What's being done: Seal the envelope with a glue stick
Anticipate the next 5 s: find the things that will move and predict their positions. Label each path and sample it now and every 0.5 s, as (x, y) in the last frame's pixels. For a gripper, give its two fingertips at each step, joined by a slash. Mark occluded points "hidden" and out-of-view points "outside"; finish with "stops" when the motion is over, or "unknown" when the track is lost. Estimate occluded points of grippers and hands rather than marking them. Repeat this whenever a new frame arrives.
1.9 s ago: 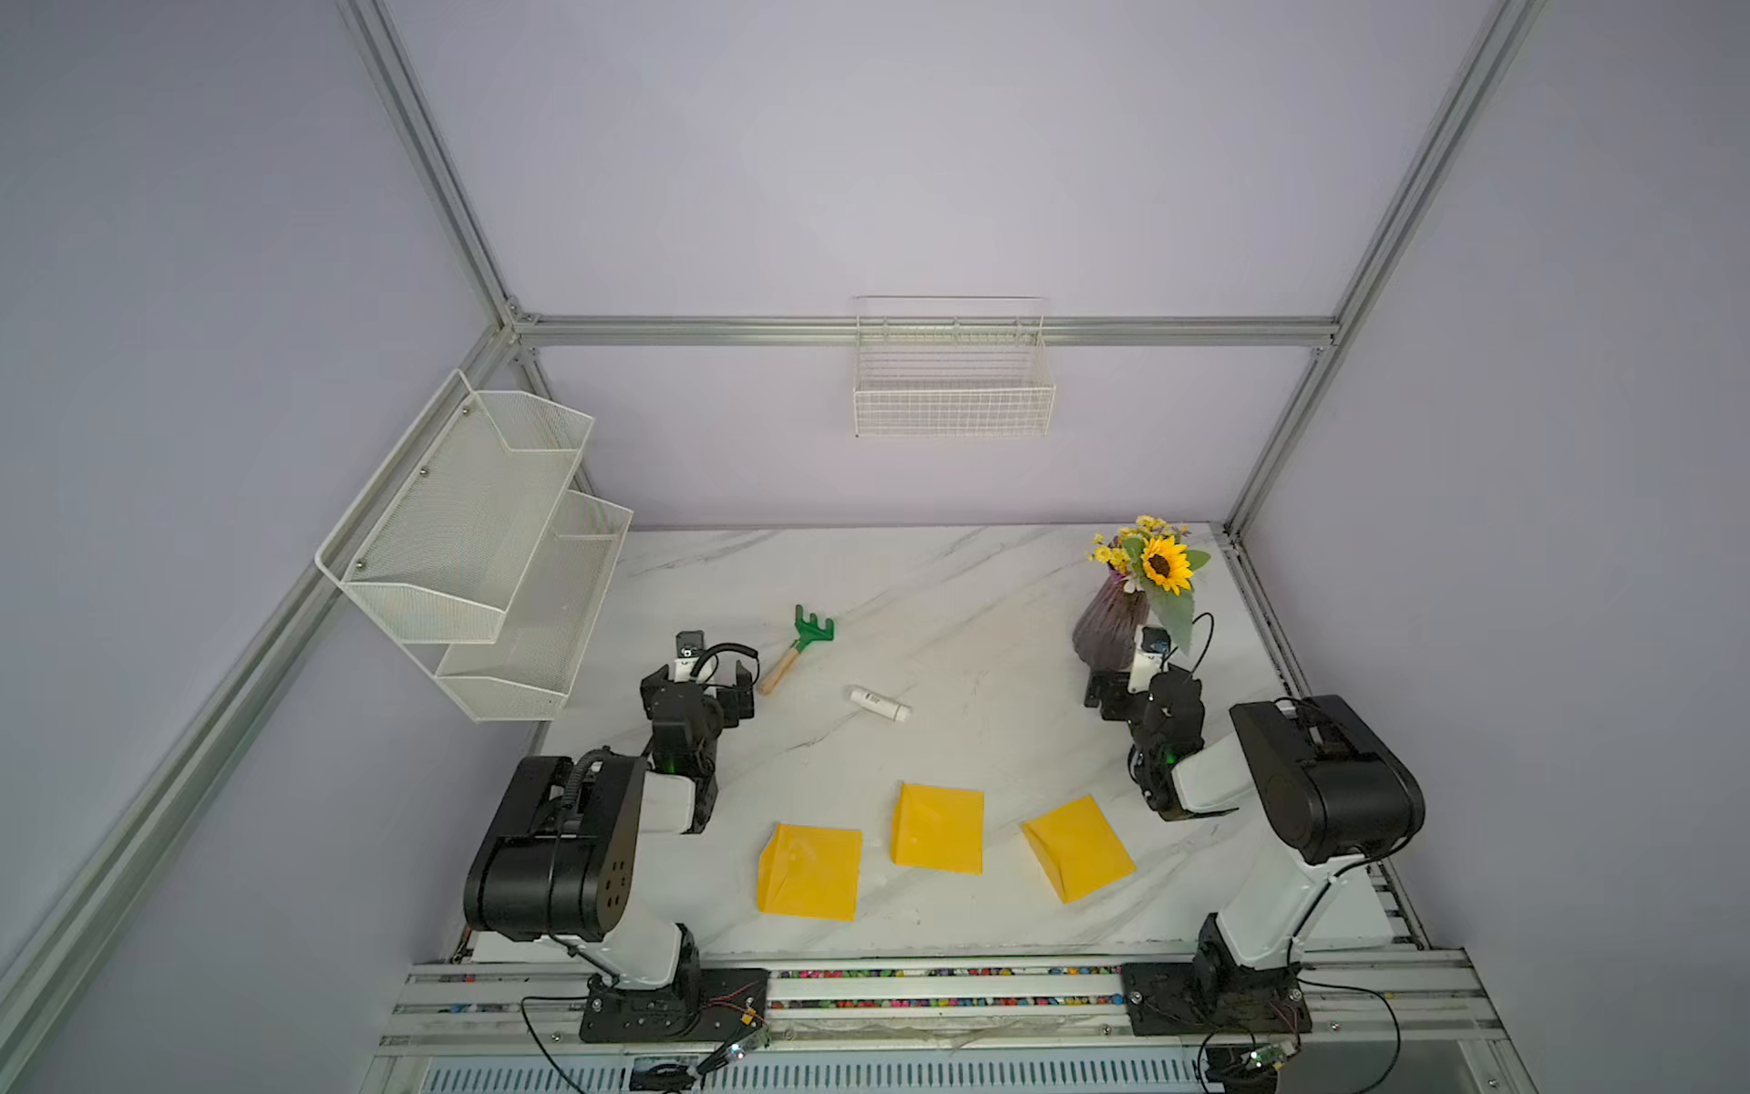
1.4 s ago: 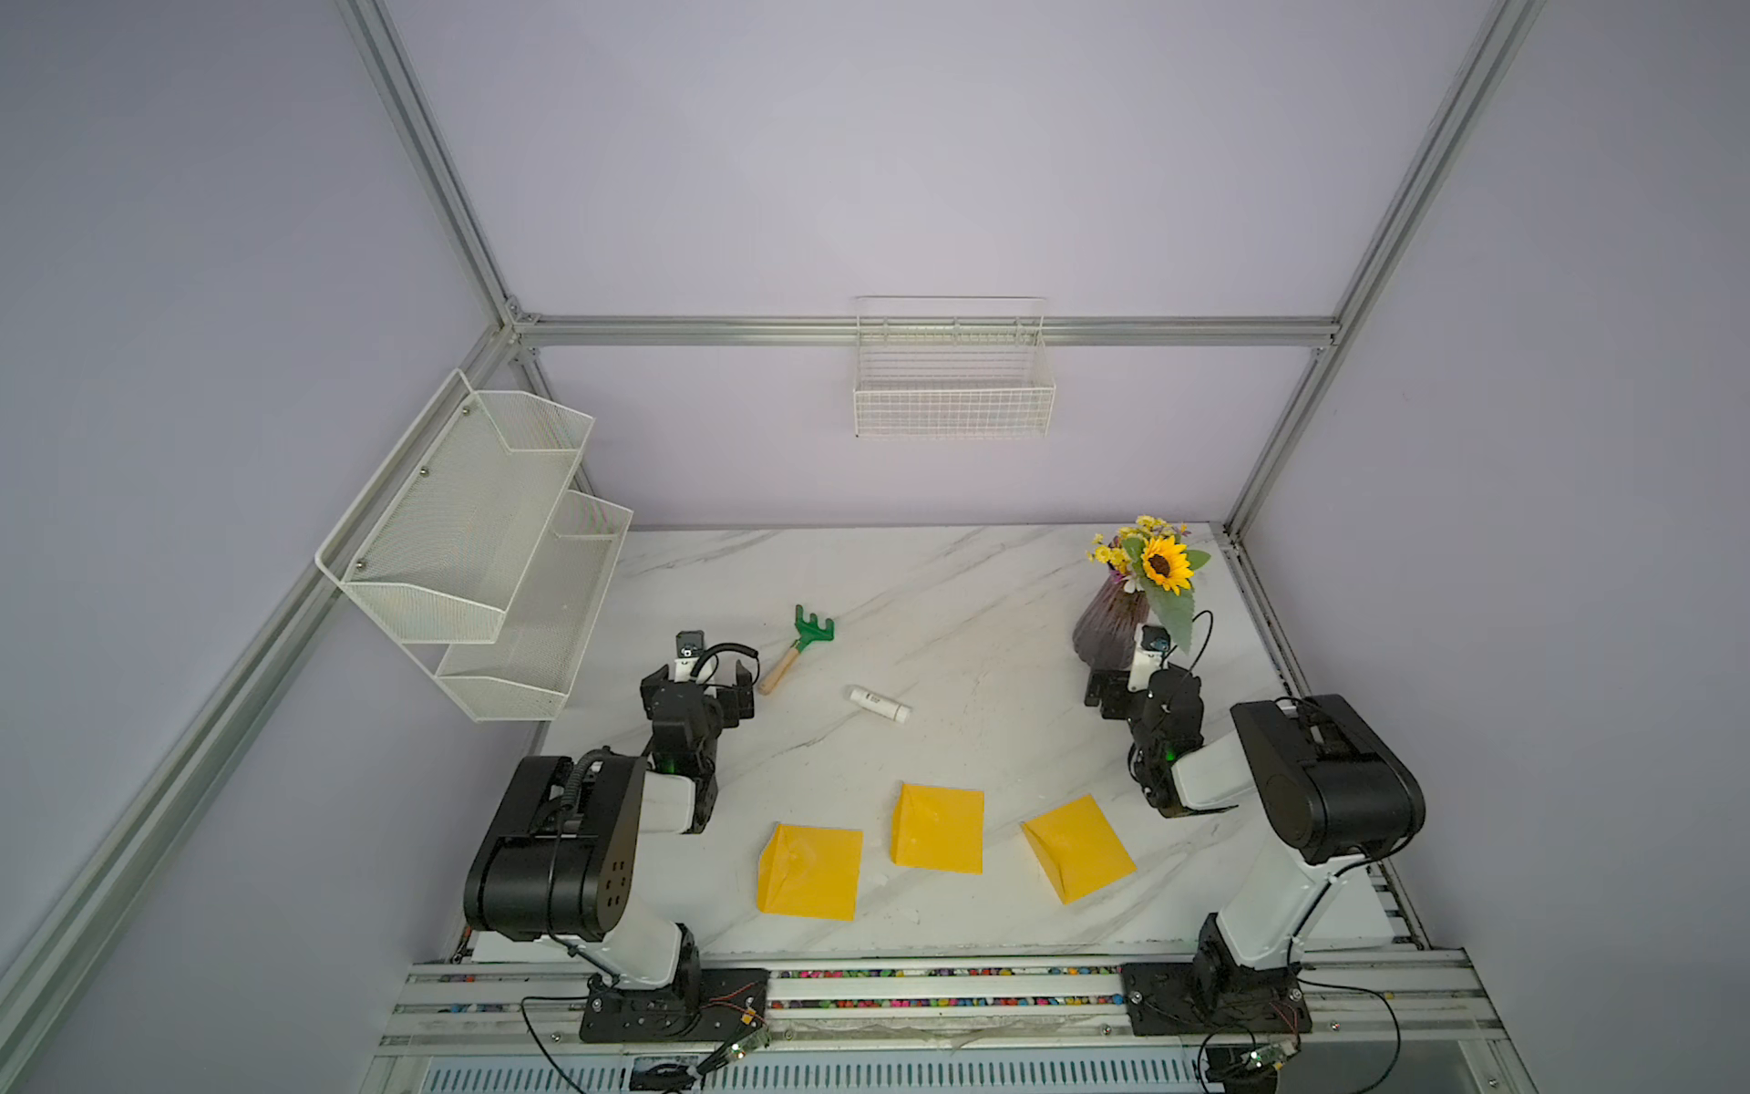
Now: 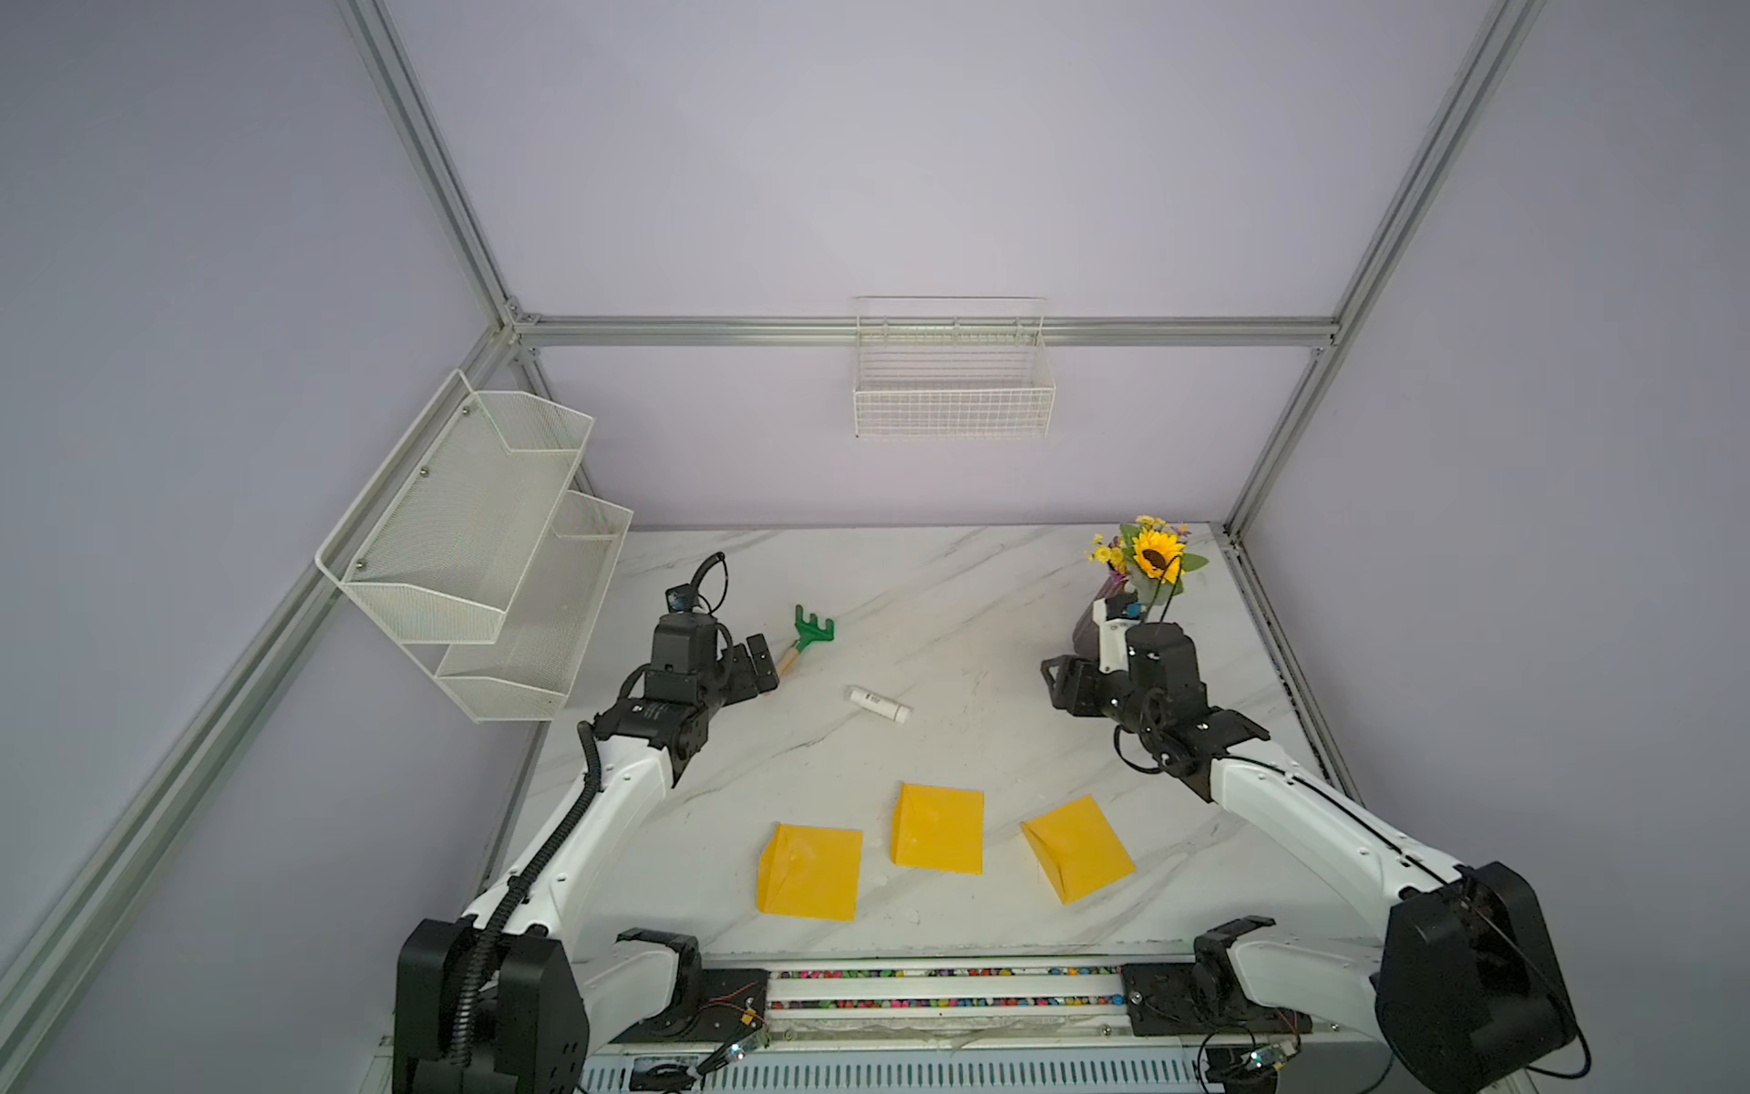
white glue stick: (878, 703) (878, 703) (878, 703) (878, 703) (901, 710) (933, 704) (950, 722) (958, 734) (958, 729) stops
clear glue stick cap: (856, 695) (856, 695) (856, 695) (856, 695) (881, 702) (914, 689) (928, 708) (934, 727) (931, 719) stops
robot's left gripper: (697, 668)/(765, 649) (683, 659)/(756, 649) (671, 665)/(744, 653) (675, 664)/(747, 652) (683, 660)/(755, 651) (814, 628)/(872, 649) (906, 650)/(930, 675) (920, 692)/(934, 714) (922, 712)/(931, 726) stops
robot's right gripper: (1040, 667)/(1080, 668) (907, 702)/(941, 682) (870, 727)/(893, 704) (875, 719)/(889, 704) (896, 731)/(907, 720) (929, 720)/(941, 707) (946, 734)/(954, 714) (942, 754)/(946, 731) (946, 749)/(950, 726) (952, 744)/(958, 721) (961, 736)/(969, 713)

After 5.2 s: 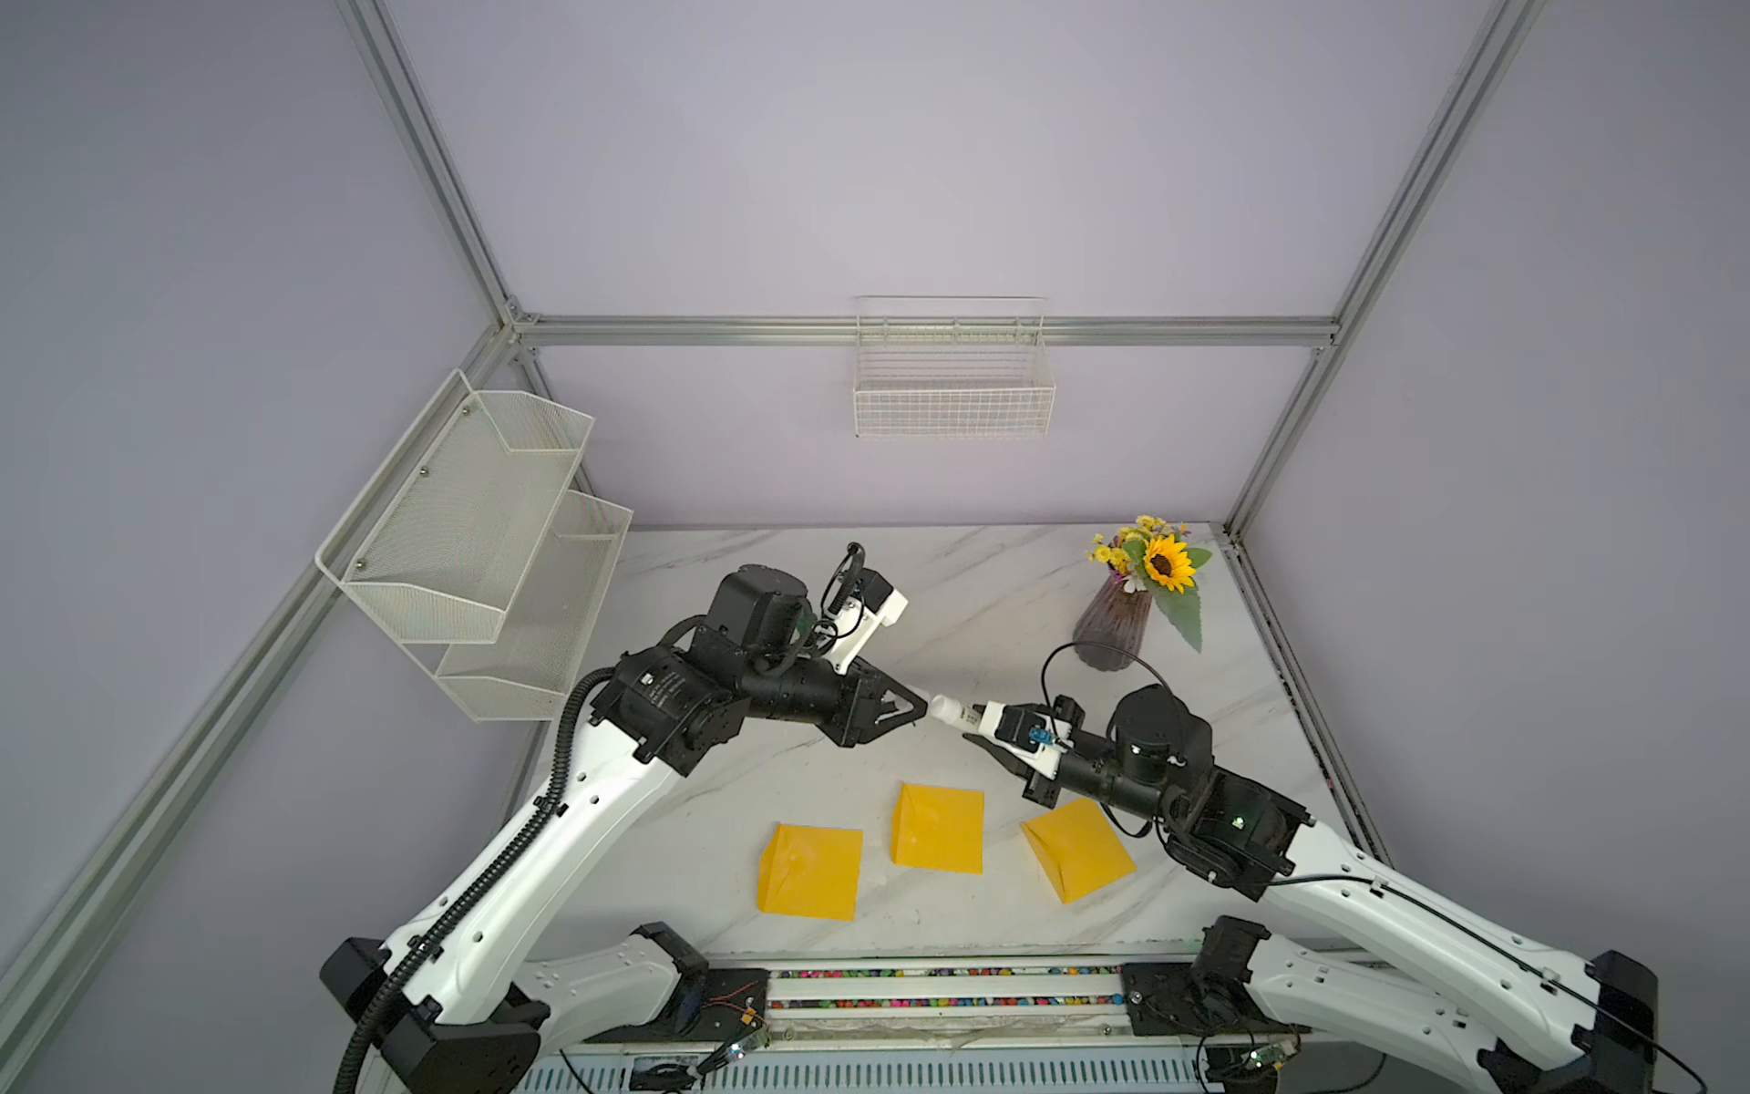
white glue stick: (965, 717) (976, 717) (982, 719) (985, 722) (987, 719) (984, 684) (976, 640) (971, 632) (957, 639) stops
clear glue stick cap: (916, 708) hidden hidden hidden hidden hidden (839, 681) hidden hidden hidden hidden
robot's left gripper: (911, 698)/(923, 706) (860, 677)/(876, 682) (844, 701)/(859, 706) (836, 704)/(850, 708) (834, 686)/(853, 691) (831, 663)/(864, 669) (898, 616)/(925, 623) (917, 607)/(935, 633) (944, 618)/(953, 649) (961, 634)/(965, 647) (968, 634)/(972, 646)
robot's right gripper: (967, 735)/(974, 713) (978, 733)/(987, 713) (980, 731)/(989, 712) (987, 740)/(996, 721) (990, 734)/(999, 715) (985, 700)/(998, 682) (966, 654)/(981, 641) (967, 647)/(982, 633) (942, 663)/(954, 646) stops

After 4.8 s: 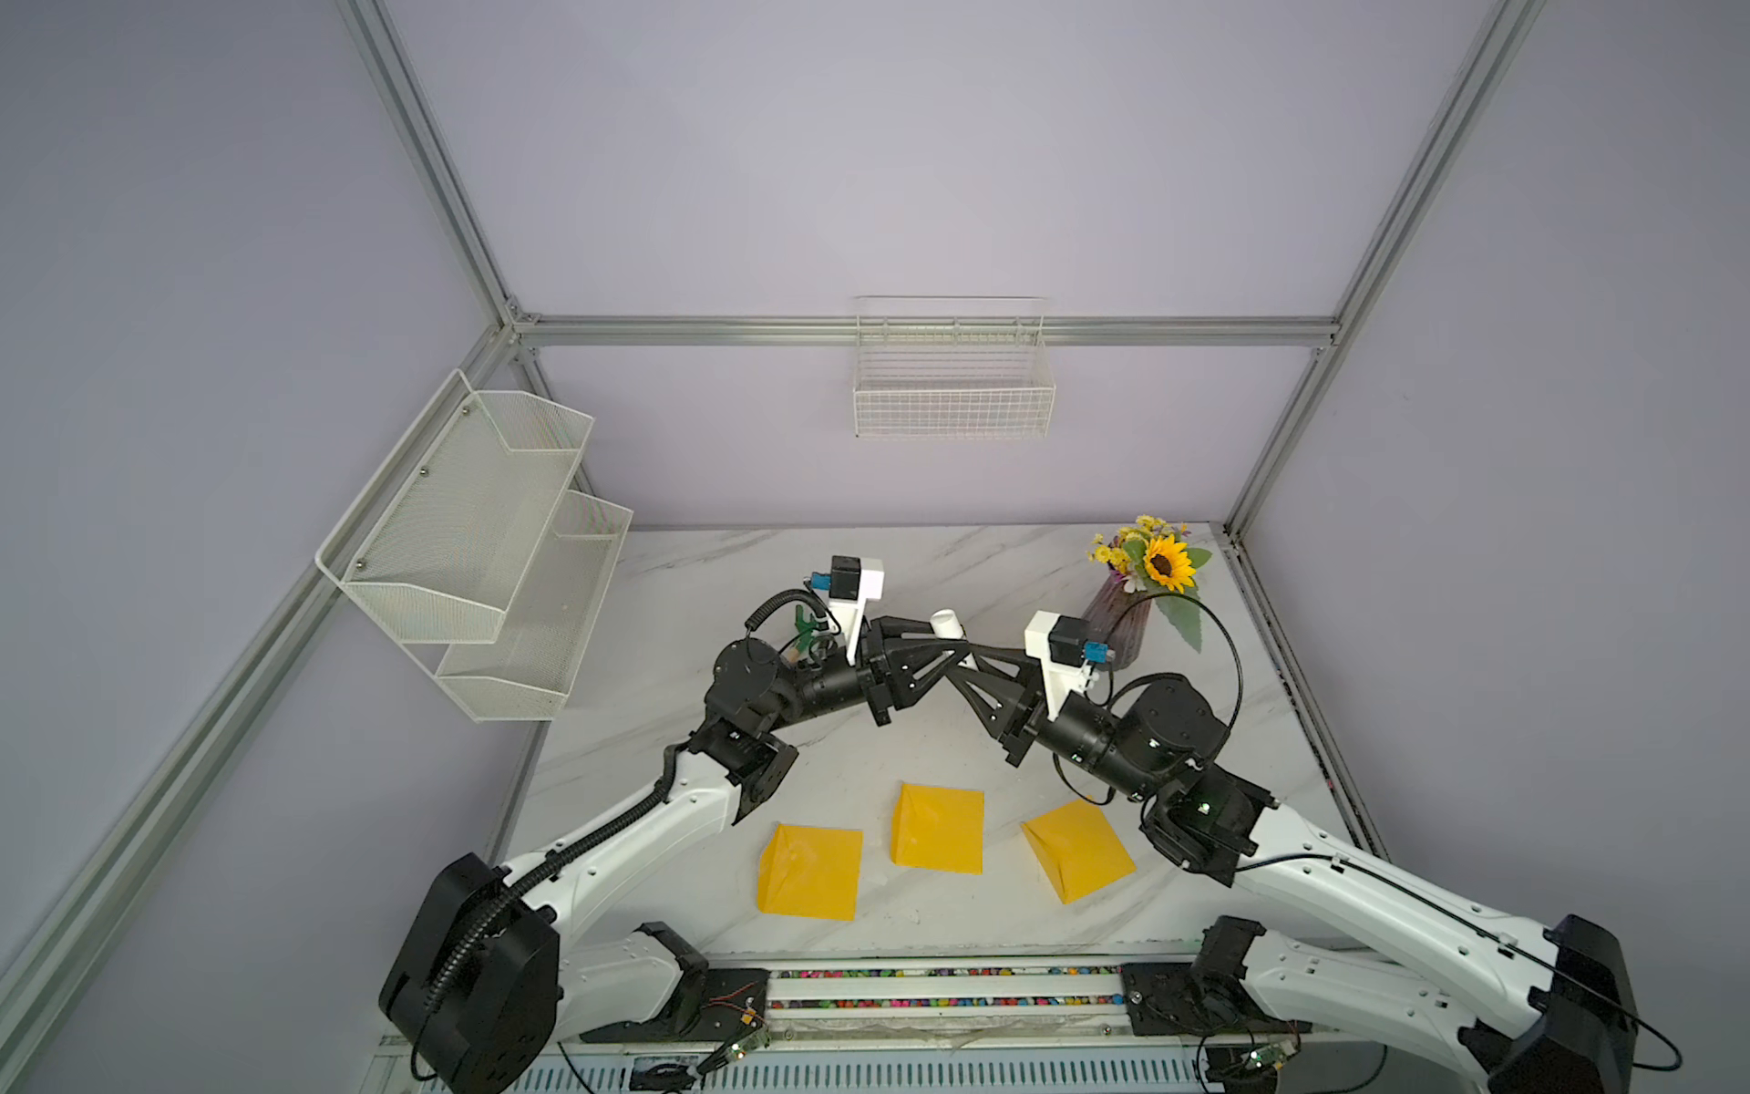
white glue stick: (957, 645) (958, 642) (959, 638) (960, 635) (947, 602) (935, 570) (925, 551) (930, 546) (949, 550) (967, 554) (971, 559)
robot's left gripper: (964, 634)/(968, 645) (969, 628)/(973, 639) (968, 622)/(973, 634) (968, 617)/(978, 639) (974, 624)/(979, 636) (948, 553)/(952, 558) (930, 527)/(931, 528) (933, 526)/(933, 526) (933, 524)/(933, 524) (978, 532)/(976, 544) (1003, 591)/(991, 615)
robot's right gripper: (947, 671)/(959, 653) (944, 678)/(960, 656) (947, 672)/(953, 664) (944, 672)/(954, 657) (944, 672)/(955, 656) (959, 635)/(988, 596) (938, 596)/(966, 561) (936, 583)/(957, 557) (938, 580)/(956, 559) (978, 591)/(985, 576) (990, 650)/(978, 633)

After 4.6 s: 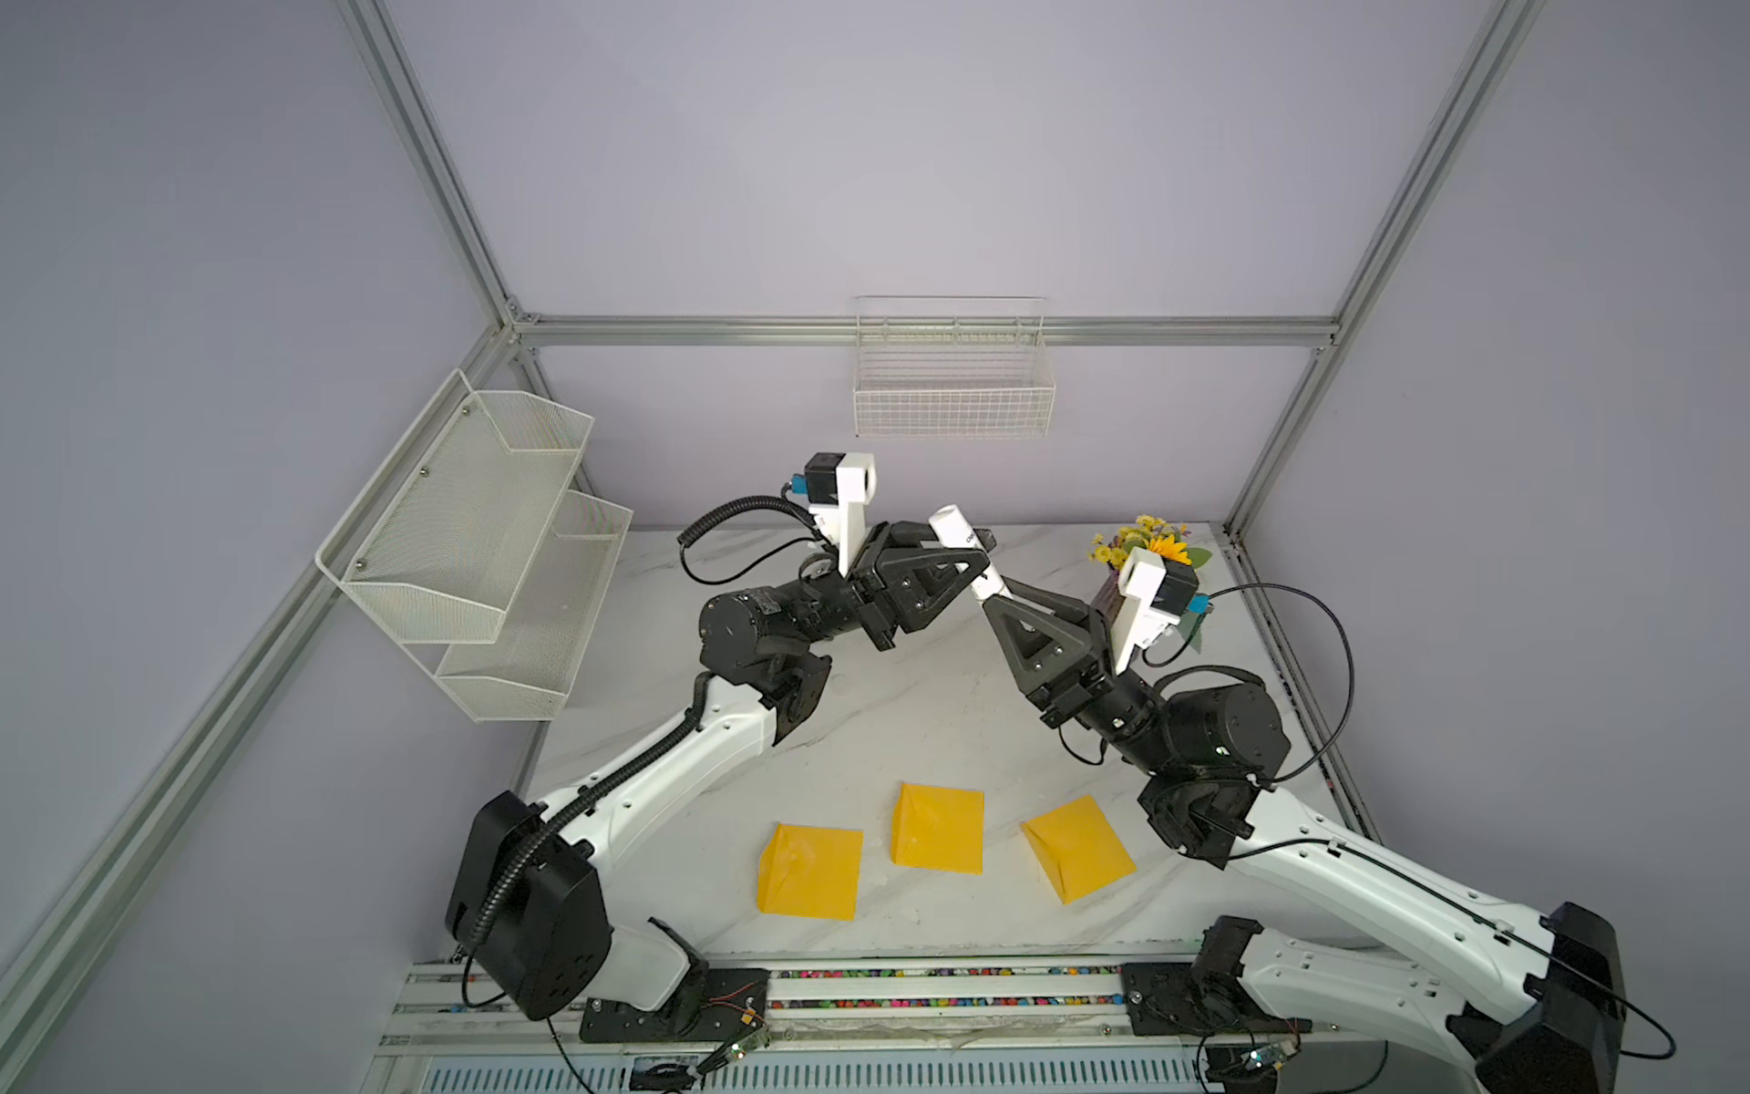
white glue stick: (971, 555) (971, 560) (971, 565) (944, 551) (937, 541) (959, 537) (982, 536) (977, 548) (972, 561) (956, 551) (952, 544)
robot's left gripper: (992, 544)/(988, 559) (1003, 594)/(991, 619) (992, 554)/(991, 571) (948, 526)/(949, 530) (945, 522)/(947, 524) (957, 519)/(958, 523) (1023, 531)/(1016, 548) (1025, 562)/(1013, 583) (994, 550)/(996, 564) (961, 533)/(966, 535) (966, 530)/(971, 530)
robot's right gripper: (988, 604)/(989, 590) (990, 653)/(978, 636) (1021, 620)/(1027, 592) (972, 604)/(1003, 562) (951, 583)/(974, 555) (963, 576)/(979, 557) (1009, 593)/(1002, 583) (1012, 616)/(997, 606) (1009, 600)/(1019, 574) (966, 606)/(993, 569) (957, 593)/(979, 569)

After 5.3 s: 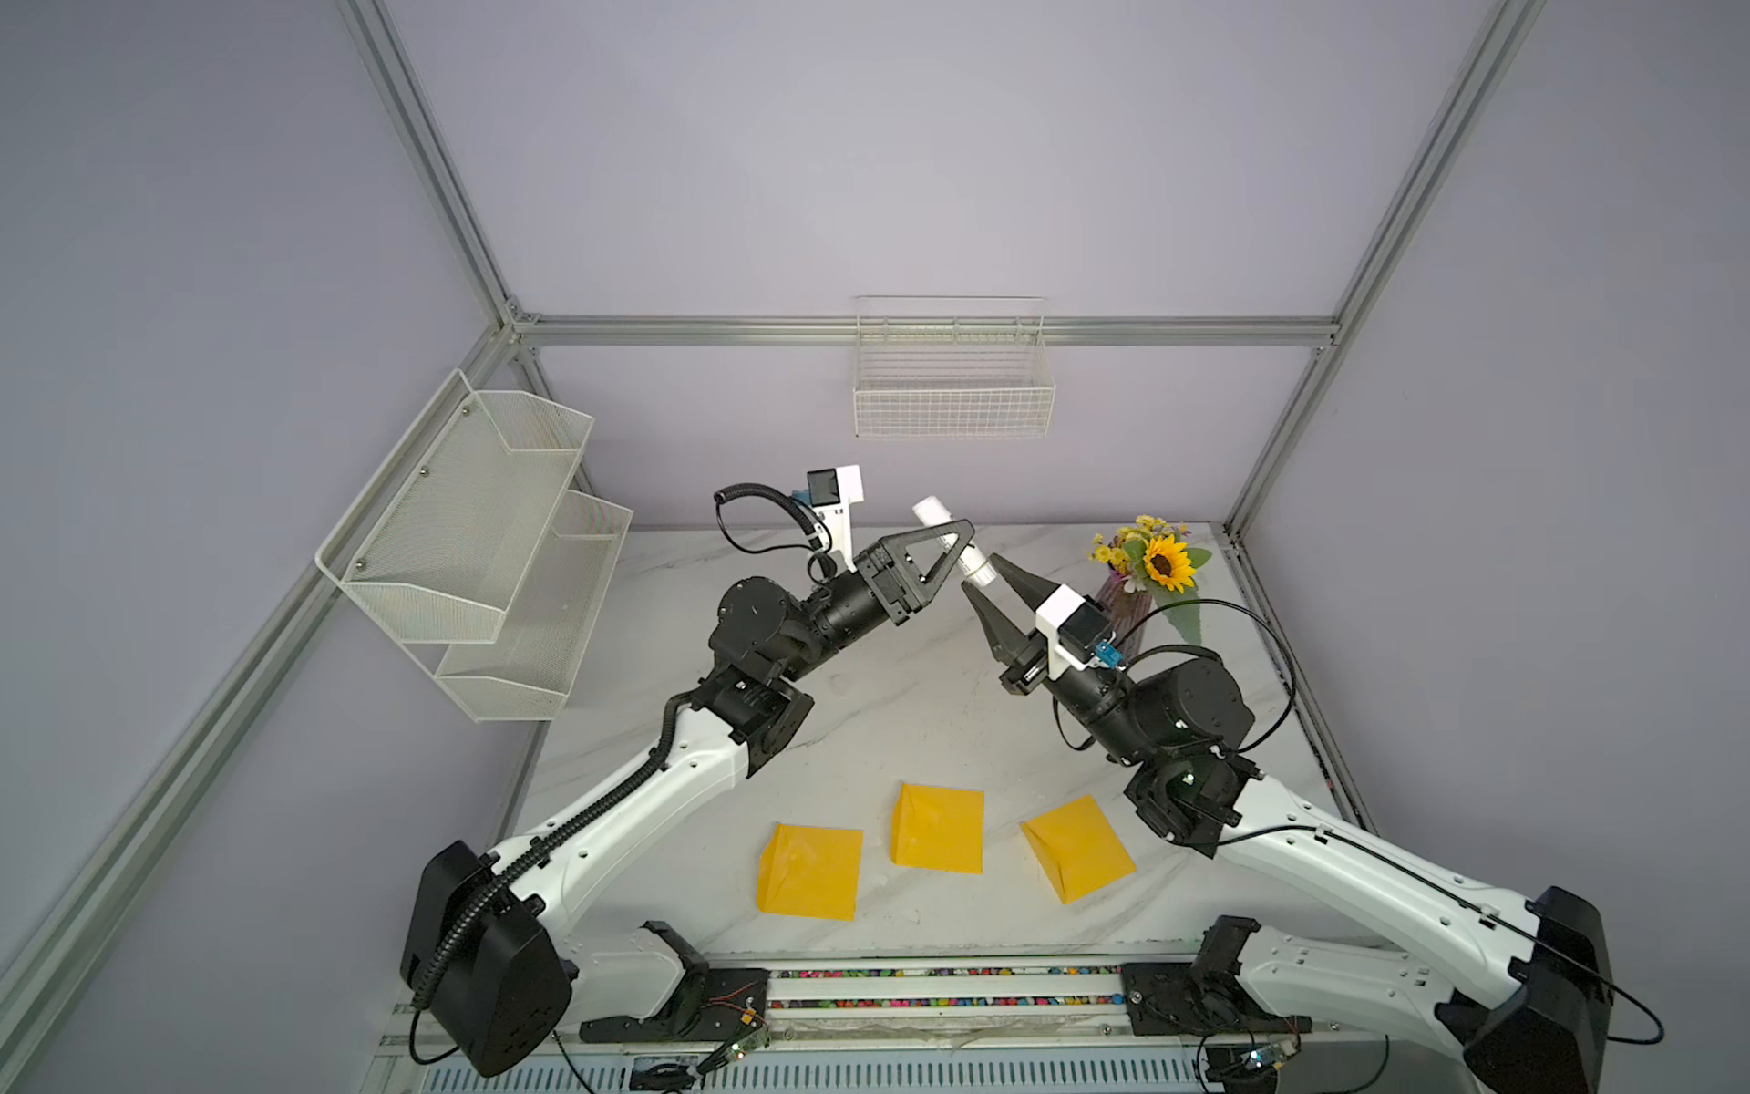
white glue stick: (954, 542) (954, 542) (957, 543) (997, 558) (974, 559) (952, 560) (934, 557) (926, 557) (926, 554) (965, 572) (1023, 600)
robot's left gripper: (966, 527)/(970, 527) (967, 527)/(970, 527) (969, 525)/(972, 526) (1023, 548)/(1015, 569) (1023, 603)/(1010, 629) (969, 539)/(971, 549) (940, 539)/(941, 540) (937, 547)/(937, 546) (938, 542)/(938, 541) (949, 556)/(956, 553) (979, 652)/(1003, 654)
robot's right gripper: (964, 585)/(989, 560) (964, 584)/(989, 561) (968, 580)/(987, 562) (1018, 621)/(1018, 602) (1020, 667)/(1008, 646) (1065, 618)/(1089, 567) (948, 597)/(978, 560) (921, 583)/(944, 553) (916, 569)/(932, 549) (940, 558)/(959, 541) (1006, 601)/(1023, 588)

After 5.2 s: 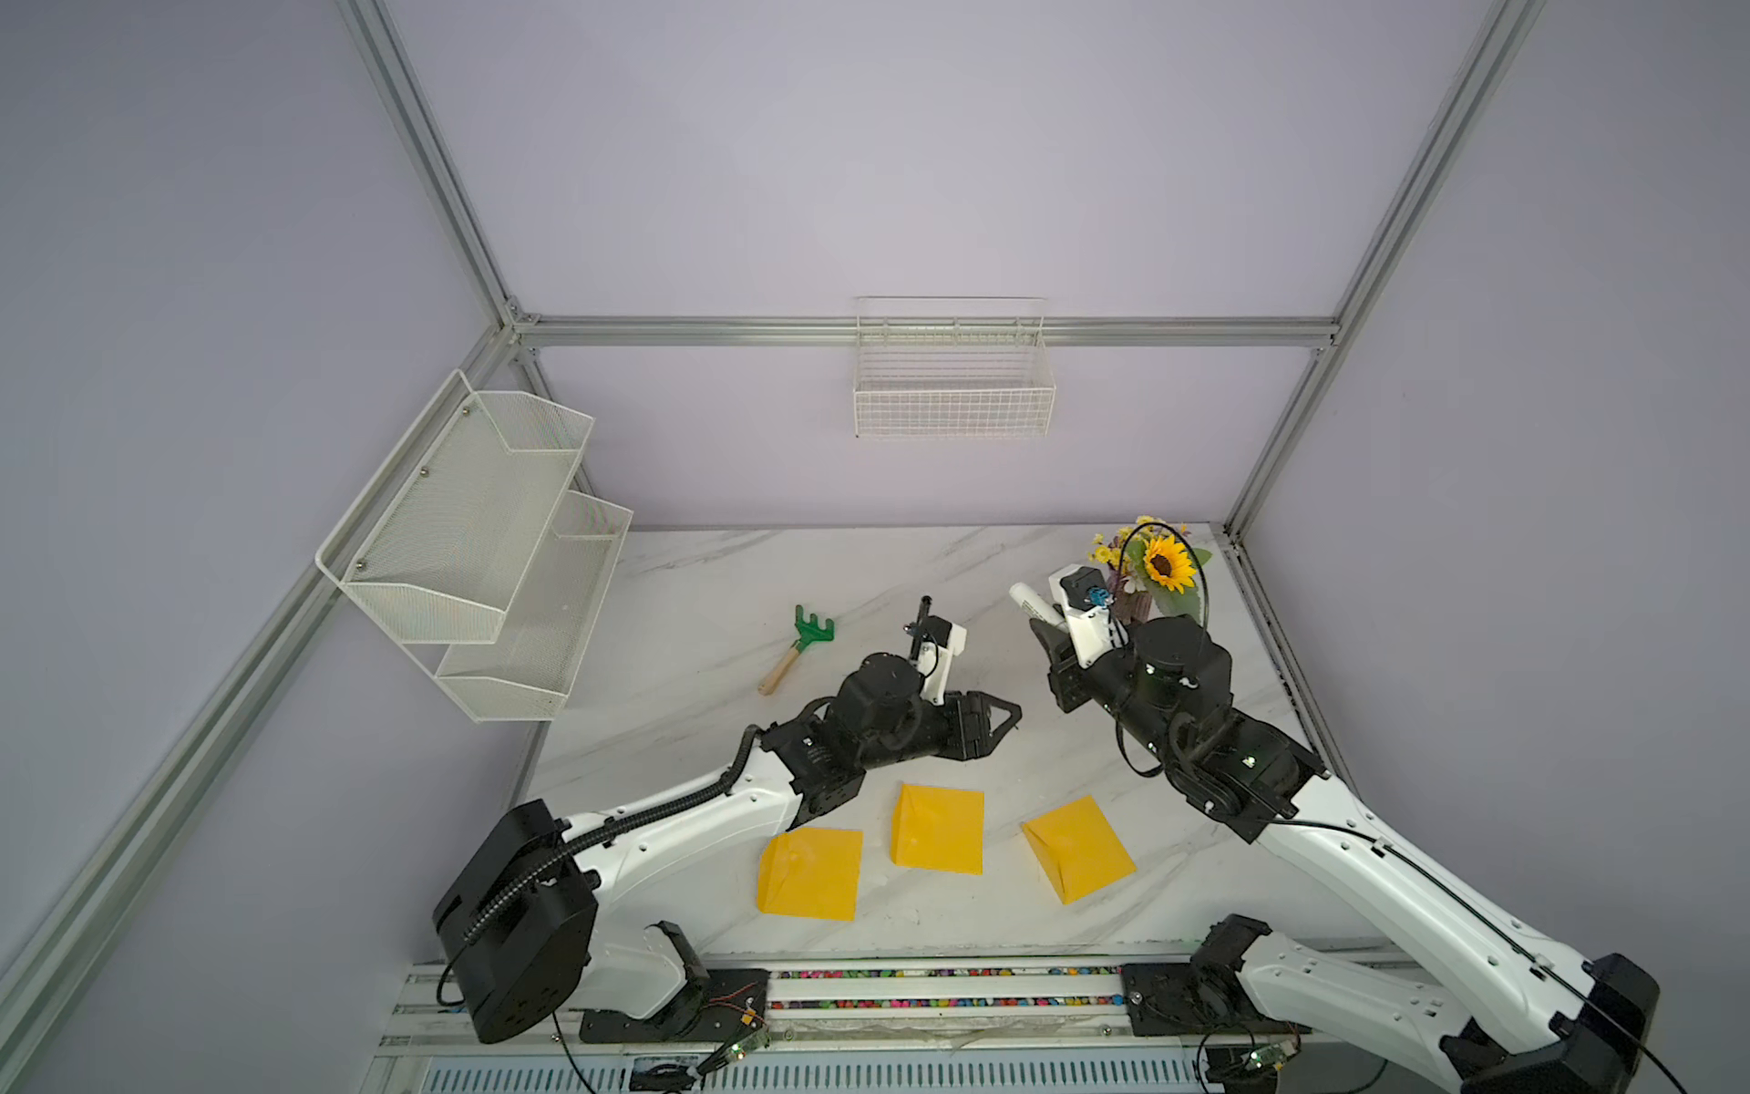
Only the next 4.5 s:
white glue stick: (1042, 610) (1090, 630) (1105, 635) (1113, 635) (1118, 636) (1114, 642) (1110, 643) (1107, 643) hidden hidden
robot's left gripper: (991, 712)/(1020, 715) (1017, 823)/(1051, 816) (1028, 836)/(1058, 825) (1058, 780)/(1086, 770) (1010, 777)/(1044, 778) (1017, 836)/(1046, 849) (1018, 844)/(1033, 852) stops
robot's right gripper: (1038, 622)/(1056, 612) (1086, 647)/(1105, 640) (1099, 642)/(1118, 634) (1096, 643)/(1115, 635) (1114, 643)/(1133, 637) (1108, 651)/(1127, 645) (1100, 652)/(1119, 644) (1105, 653)/(1124, 646) (1101, 693)/(1120, 689) (1084, 767)/(1103, 765)

